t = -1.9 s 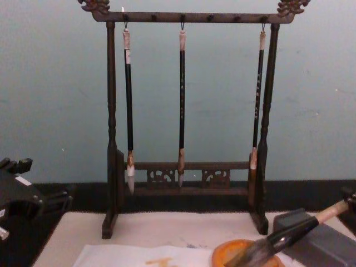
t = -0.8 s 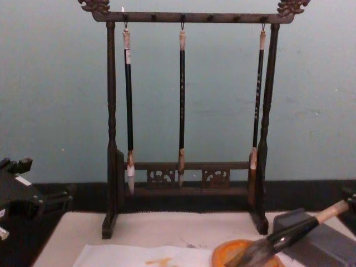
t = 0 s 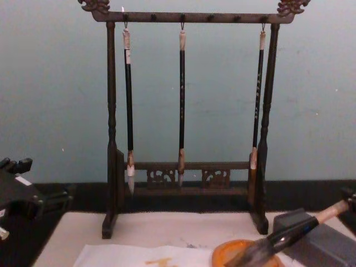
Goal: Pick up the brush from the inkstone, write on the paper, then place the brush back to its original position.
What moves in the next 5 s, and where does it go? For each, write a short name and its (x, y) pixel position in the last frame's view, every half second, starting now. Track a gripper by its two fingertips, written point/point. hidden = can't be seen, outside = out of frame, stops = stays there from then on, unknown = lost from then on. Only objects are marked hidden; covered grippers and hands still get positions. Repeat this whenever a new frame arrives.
right gripper: (344, 192)/(350, 205) (345, 189)/(352, 201) outside outside (350, 194)/(355, 217) (341, 187)/(355, 218) (331, 180)/(355, 218) (326, 178)/(354, 218) (322, 177)/(352, 218) (317, 177)/(345, 219) (314, 178)/(342, 219)

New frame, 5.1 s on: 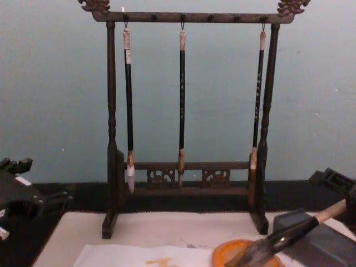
large calligraphy brush with wooden handle: (298, 230) (298, 230) (297, 228) (296, 226) (295, 216) (294, 191) (293, 172) (304, 194) (307, 205) (305, 209) (302, 213)
right gripper: (314, 178)/(342, 219) (317, 181)/(341, 219) (323, 189)/(338, 212) (325, 194)/(336, 208) (321, 181)/(331, 193) (311, 151)/(320, 158) (303, 126)/(309, 131) (310, 145)/(308, 150) (310, 156)/(304, 162) (306, 163)/(299, 170) (300, 168)/(294, 176)

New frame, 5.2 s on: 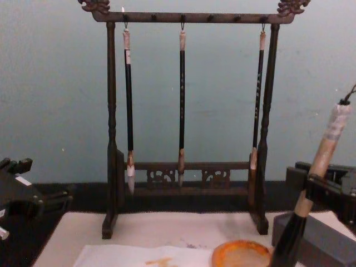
large calligraphy brush with wooden handle: (300, 215) (308, 219) (317, 222) (326, 220) (334, 213) (331, 182) (324, 171) (311, 183) (302, 196) (300, 202) (299, 210)
right gripper: (298, 170)/(291, 178) (305, 172)/(299, 181) (314, 175)/(308, 184) (325, 169)/(319, 178) (336, 158)/(330, 166) (349, 120)/(343, 126) (353, 114)/(354, 121) (342, 138)/(350, 147) (331, 157)/(339, 166) (329, 166)/(337, 175) (327, 176)/(336, 186)

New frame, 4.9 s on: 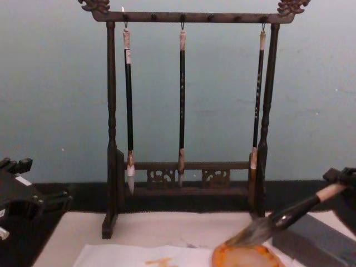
large calligraphy brush with wooden handle: (299, 209) (299, 214) (297, 212) (294, 215) (294, 219) stops
right gripper: (327, 175)/(336, 185) (329, 180)/(338, 191) (325, 179)/(334, 189) (322, 180)/(331, 191) (323, 186)/(332, 198) (324, 188)/(333, 202) (325, 188)/(334, 203) (326, 188)/(335, 204) (324, 186)/(335, 204) (321, 181)/(336, 207) (318, 175)/(337, 210)

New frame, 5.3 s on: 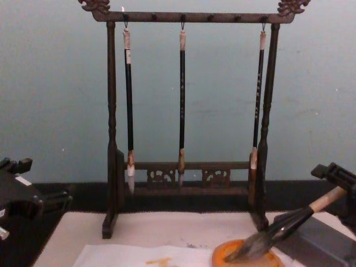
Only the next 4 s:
right gripper: (316, 171)/(338, 211) (330, 174)/(352, 209) (350, 181)/(355, 197) (322, 187)/(329, 195) (300, 206)/(304, 217) stops

